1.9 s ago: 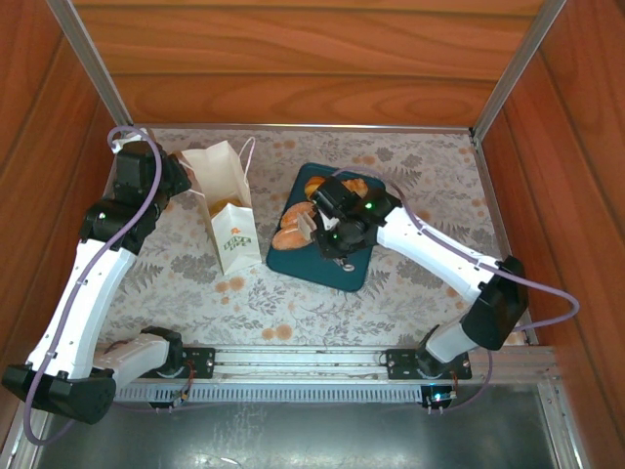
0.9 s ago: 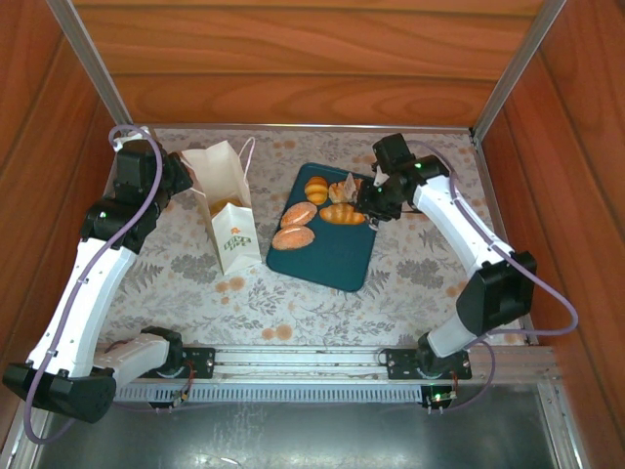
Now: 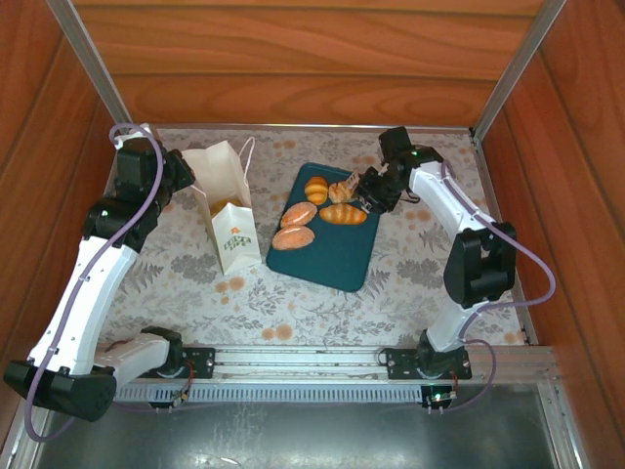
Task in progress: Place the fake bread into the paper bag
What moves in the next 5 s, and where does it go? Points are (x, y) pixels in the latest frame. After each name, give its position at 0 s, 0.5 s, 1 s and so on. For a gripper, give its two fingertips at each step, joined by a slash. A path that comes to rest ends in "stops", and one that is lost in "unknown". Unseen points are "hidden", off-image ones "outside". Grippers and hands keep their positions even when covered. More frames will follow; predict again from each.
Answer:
braided pastry: (348, 190) (350, 180) (352, 171) (355, 161) (296, 119) (254, 113) (237, 161) (221, 199) (215, 208) stops
white slotted tongs: (361, 193) (365, 187) (368, 180) (371, 174) (330, 140) (295, 132) (272, 164) (258, 171) (312, 149) (354, 169) (348, 186)
robot's right gripper: (353, 197)/(365, 207) (349, 196)/(361, 205) (353, 196)/(359, 201) (363, 178)/(368, 183) (343, 147)/(349, 151) (278, 150)/(284, 151) (265, 187)/(272, 184) (260, 186)/(274, 180) (293, 157)/(307, 153) (358, 193)/(372, 194) (339, 203)/(353, 205)

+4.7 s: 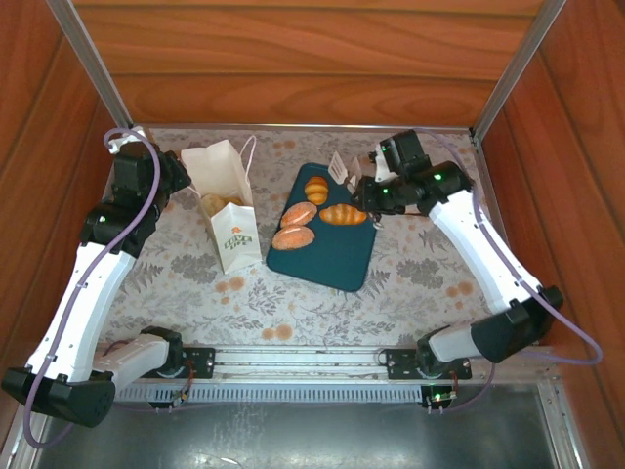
small round croissant: (316, 191) (316, 191) (316, 190) (316, 190) (310, 164) (303, 131) (263, 123) (223, 159) (232, 201) stops
white slotted tongs: (357, 188) (341, 185) (330, 185) (326, 190) (326, 175) (328, 155) (297, 154) (258, 177) (253, 185) (268, 166) (348, 174)
robot's right gripper: (351, 201)/(365, 203) (333, 196)/(348, 198) (324, 198)/(341, 198) (321, 203)/(335, 203) (335, 195)/(344, 195) (340, 169)/(349, 170) (298, 166)/(305, 164) (260, 198)/(269, 194) (255, 204)/(270, 196) (272, 184)/(287, 178) (344, 193)/(359, 193)

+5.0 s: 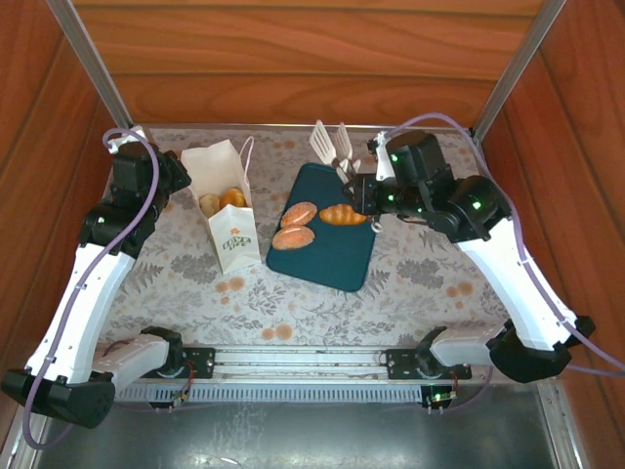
oval sesame roll: (298, 215) (298, 215) (298, 215) (298, 215) (297, 215) (302, 205) (309, 191) (312, 146) (283, 102) (229, 138) (225, 171)
white slotted tongs: (348, 174) (333, 191) (317, 207) (311, 217) (308, 221) (317, 209) (328, 196) (337, 162) (319, 126) (271, 157) (262, 177)
robot's right gripper: (344, 189)/(359, 189) (321, 220)/(336, 225) (311, 216)/(326, 224) (306, 224)/(320, 232) (302, 229)/(315, 237) (307, 225)/(314, 230) (323, 204)/(329, 209) (335, 171)/(340, 175) (318, 135)/(324, 139) (269, 172)/(275, 172) (261, 193)/(273, 190)

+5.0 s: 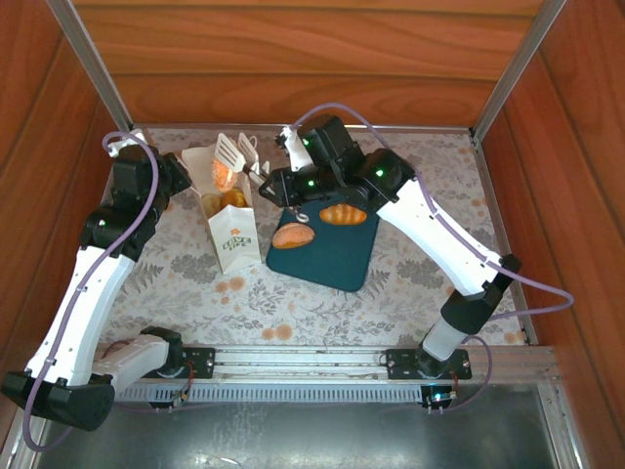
oval sesame roll: (225, 171) (224, 203) stops
oval sesame roll: (293, 235) (293, 235) (293, 235) (293, 235) (293, 235) (293, 235) (293, 235) (292, 238) (291, 238) (303, 219) (298, 141)
white slotted tongs: (262, 177) (262, 166) (313, 157) (316, 196) (319, 234) (313, 238) (311, 239) (308, 242) (313, 241) (325, 229) (329, 169)
robot's right gripper: (261, 193)/(273, 190) (260, 183)/(271, 180) (311, 175)/(322, 174) (326, 244)/(336, 247) (314, 244)/(327, 252) (308, 248)/(321, 257) (304, 249)/(317, 259) (302, 252)/(313, 260) (304, 250)/(312, 255) (321, 233)/(327, 238) (325, 183)/(330, 187)

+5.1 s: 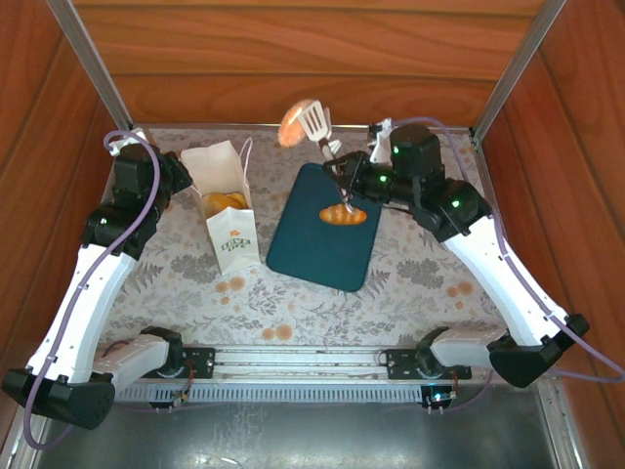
oval sesame roll: (296, 123) (252, 107) (221, 141) (222, 165) (223, 186) (220, 195) (218, 205) stops
white slotted tongs: (329, 154) (298, 138) (269, 164) (267, 171) (273, 178) (309, 184) (345, 189) (371, 200) (374, 208) (373, 222) (368, 226)
robot's right gripper: (325, 168)/(330, 171) (296, 155)/(302, 156) (272, 181)/(277, 181) (268, 195)/(276, 195) (266, 194)/(277, 194) (271, 176)/(278, 175) (344, 175)/(351, 177) (367, 211)/(372, 214) (369, 214)/(374, 217) (368, 232)/(374, 236) (371, 235)/(376, 239)

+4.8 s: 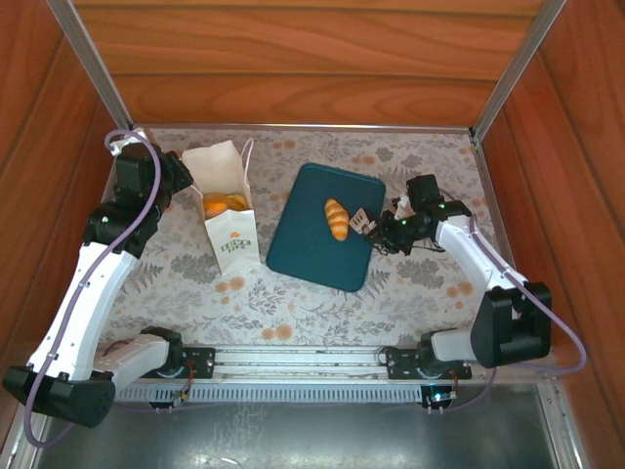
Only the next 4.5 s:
long striped croissant: (337, 219) (338, 220) (338, 220) (319, 179) (301, 138) (266, 107) (217, 150) (220, 168) (222, 175) (225, 182)
white slotted tongs: (371, 232) (363, 217) (352, 222) (341, 193) (331, 165) (308, 144) (260, 174) (256, 187) (301, 173) (346, 160)
robot's left gripper: (173, 159)/(173, 159) (173, 159)/(173, 159) (173, 159)/(173, 159) (173, 159)/(173, 159) (173, 159)/(173, 159) (173, 159)/(173, 159) (173, 159)/(173, 159) (173, 159)/(173, 159) (173, 159)/(173, 159) (156, 158)/(192, 140)
robot's right gripper: (365, 240)/(370, 244) (360, 229)/(370, 233) (351, 235)/(365, 237) (348, 239)/(358, 239) (348, 204)/(357, 206) (309, 161)/(316, 161) (266, 190)/(272, 189) (259, 202)/(271, 200) (262, 199)/(268, 198) (329, 168)/(335, 168)

